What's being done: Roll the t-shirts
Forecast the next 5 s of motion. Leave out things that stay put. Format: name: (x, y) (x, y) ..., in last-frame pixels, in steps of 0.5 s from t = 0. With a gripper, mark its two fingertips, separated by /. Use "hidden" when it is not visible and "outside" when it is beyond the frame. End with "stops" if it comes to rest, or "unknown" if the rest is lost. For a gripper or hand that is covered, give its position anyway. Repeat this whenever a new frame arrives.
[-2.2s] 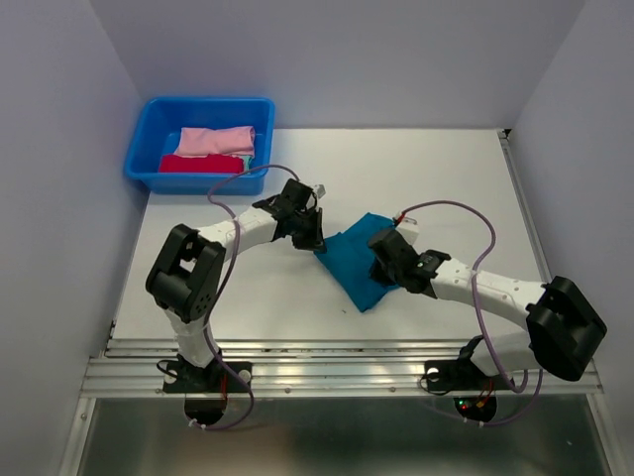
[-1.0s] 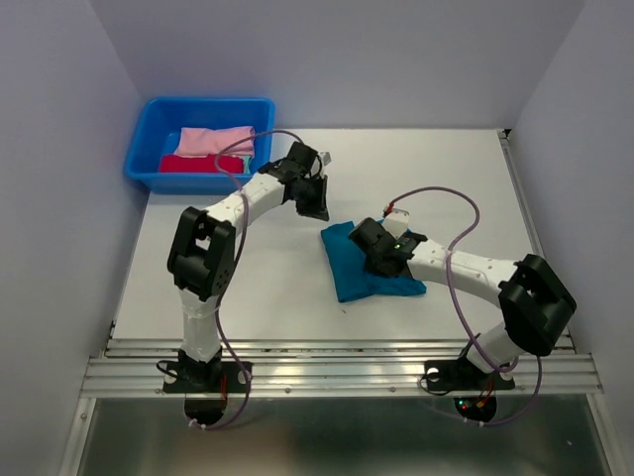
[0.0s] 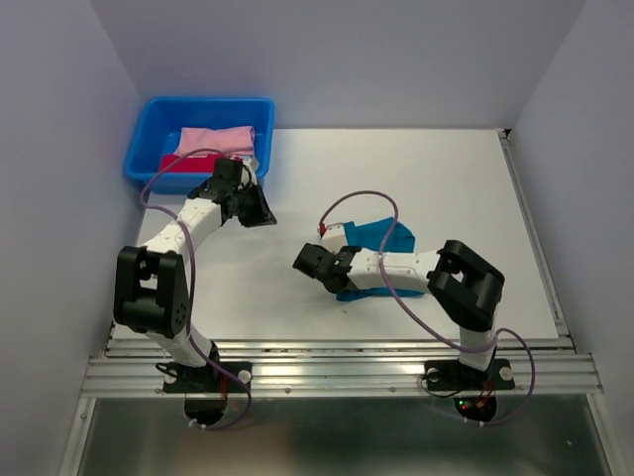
teal t-shirt: (374, 261) (363, 259) (355, 260) (355, 261) (355, 262) (356, 261) (355, 257) (355, 255) (351, 255) stops
robot's left gripper: (276, 222)/(276, 222) (287, 248)/(308, 239) (302, 252)/(321, 244) (310, 257)/(327, 249) (323, 255)/(334, 250) (328, 251)/(329, 251) (325, 253)/(327, 251) (324, 252)/(326, 251) (313, 254)/(327, 246) (291, 237)/(308, 226) (290, 237)/(306, 227)
robot's right gripper: (341, 280)/(345, 279) (333, 283)/(334, 283) (328, 284)/(330, 284) (331, 286)/(333, 286) (332, 287)/(334, 287) (324, 285)/(345, 280) (320, 290)/(342, 281) (334, 289)/(346, 284) (338, 288)/(342, 287) (330, 286)/(334, 284) (333, 281)/(337, 281)

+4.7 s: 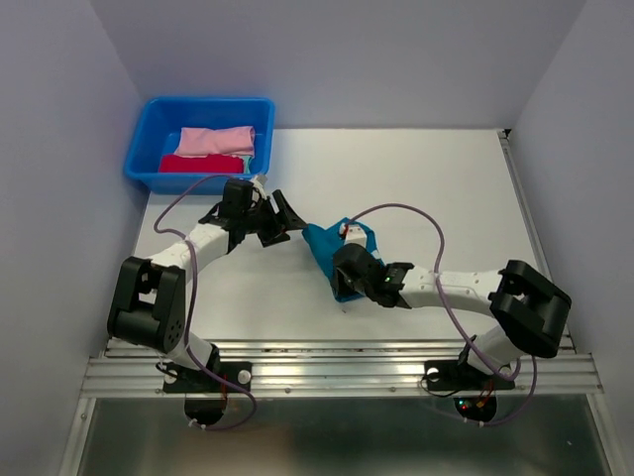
robot's left gripper: (290, 237)/(307, 226) (294, 239)/(309, 230) (313, 239)/(327, 233) (323, 234)/(337, 228) (334, 233)/(347, 228) (336, 232)/(348, 227) (337, 228)/(350, 223) (338, 219)/(348, 215) (335, 231)/(344, 227) (312, 212)/(323, 208) (289, 197)/(302, 193)
robot's right gripper: (332, 282)/(335, 281) (333, 282)/(336, 282) (337, 280)/(339, 281) (338, 281)/(340, 282) (340, 277)/(348, 282) (348, 273)/(365, 281) (371, 258)/(393, 265) (369, 265)/(372, 265) (362, 273)/(364, 273) (359, 251)/(367, 251) (341, 261)/(361, 258)

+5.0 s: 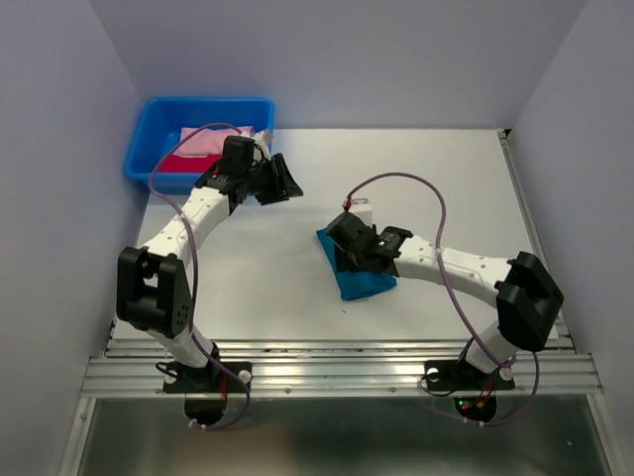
teal t-shirt: (355, 260) (352, 263) (349, 265) (347, 268) (349, 270) (348, 271) (347, 272) (347, 272) (348, 272) (347, 271) (345, 266)
robot's left gripper: (289, 197)/(302, 193) (275, 214)/(290, 208) (266, 216)/(281, 210) (264, 220)/(283, 213) (302, 237)/(310, 236) (307, 254)/(307, 254) (300, 257)/(300, 257) (301, 237)/(322, 235) (312, 249)/(324, 248) (320, 252)/(320, 252) (319, 249)/(319, 249)
robot's right gripper: (341, 261)/(360, 258) (327, 277)/(352, 267) (343, 276)/(345, 275) (335, 300)/(362, 281) (375, 272)/(381, 273) (377, 282)/(380, 283) (379, 267)/(383, 268) (380, 277)/(397, 285) (377, 287)/(381, 290) (378, 288)/(378, 288) (374, 271)/(374, 271)

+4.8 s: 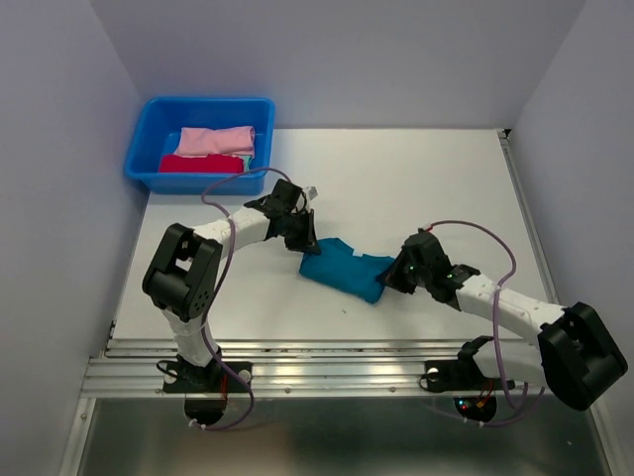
teal t-shirt: (346, 269) (343, 262) (340, 255) (337, 254) (339, 257) (348, 267) (357, 276) (360, 279) (362, 277) (361, 270) (360, 268)
robot's left gripper: (320, 252)/(320, 252) (316, 241)/(316, 241) (310, 241)/(310, 241) (305, 244)/(309, 243) (292, 246)/(316, 241) (301, 254)/(309, 251) (329, 265)/(329, 265) (333, 268)/(333, 268) (334, 268)/(334, 268) (335, 263)/(335, 263) (327, 261)/(335, 261)
robot's right gripper: (376, 279)/(376, 279) (375, 262)/(375, 262) (376, 258)/(376, 258) (365, 251)/(381, 255) (363, 254)/(382, 260) (362, 255)/(364, 256) (386, 280)/(389, 282) (394, 284)/(407, 291) (397, 281)/(397, 281) (399, 267)/(399, 267) (396, 265)/(403, 267)

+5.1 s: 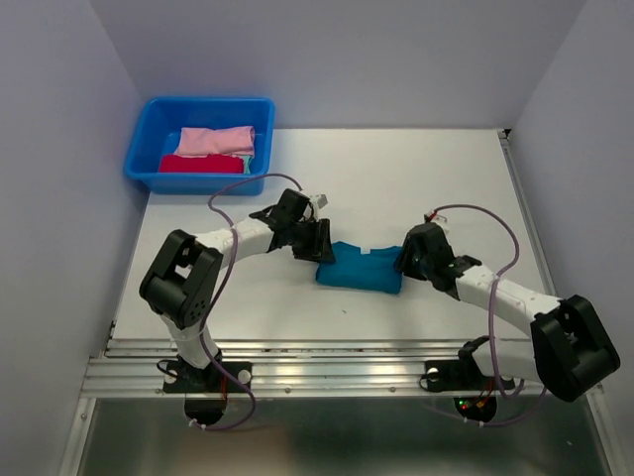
blue plastic bin: (201, 145) (201, 145) (201, 145) (201, 145) (201, 145) (201, 145) (201, 145) (201, 145) (218, 149) (262, 159) (285, 165)
robot's left gripper: (321, 259)/(334, 260) (320, 233)/(320, 233) (327, 260)/(327, 260) (324, 245)/(324, 245) (324, 258)/(324, 258) (307, 181)/(307, 181) (252, 136)/(284, 134) (256, 152)/(284, 152) (274, 165)/(297, 165) (338, 177)/(360, 179) (334, 163)/(359, 166)
robot's right gripper: (395, 262)/(406, 266) (397, 249)/(397, 249) (387, 262)/(388, 262) (392, 246)/(394, 246) (392, 253)/(395, 254) (400, 230)/(410, 234) (388, 225)/(418, 235) (389, 225)/(419, 236) (391, 230)/(421, 242) (394, 239)/(424, 252) (388, 264)/(417, 275)

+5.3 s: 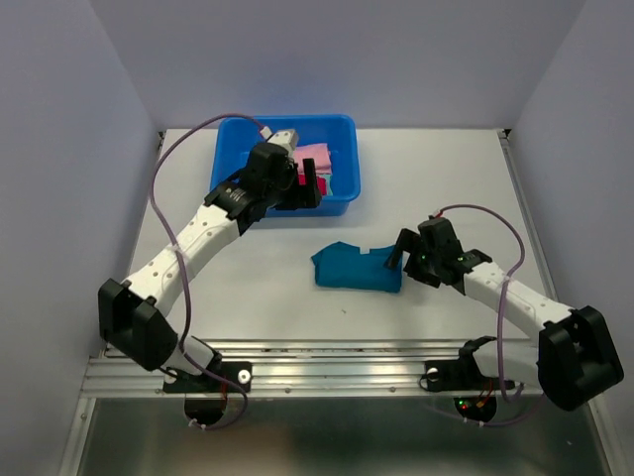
teal t-shirt: (358, 268) (358, 268) (358, 268) (359, 268) (359, 268) (360, 266) (360, 256) (362, 234) (360, 273) (364, 293) (364, 293)
robot's left gripper: (292, 197)/(322, 196) (295, 264)/(321, 259) (312, 275)/(332, 270) (326, 273)/(326, 273) (326, 271)/(326, 271) (326, 271)/(326, 271) (325, 256)/(325, 256) (327, 230)/(327, 230) (322, 278)/(322, 278) (300, 286)/(326, 286) (303, 281)/(325, 280)
robot's right gripper: (386, 264)/(414, 276) (385, 265)/(413, 276) (385, 265)/(413, 276) (384, 268)/(412, 279) (387, 274)/(405, 282) (391, 273)/(393, 274) (393, 257)/(396, 258) (400, 233)/(403, 234) (394, 280)/(396, 281) (389, 287)/(412, 299) (398, 283)/(414, 290)

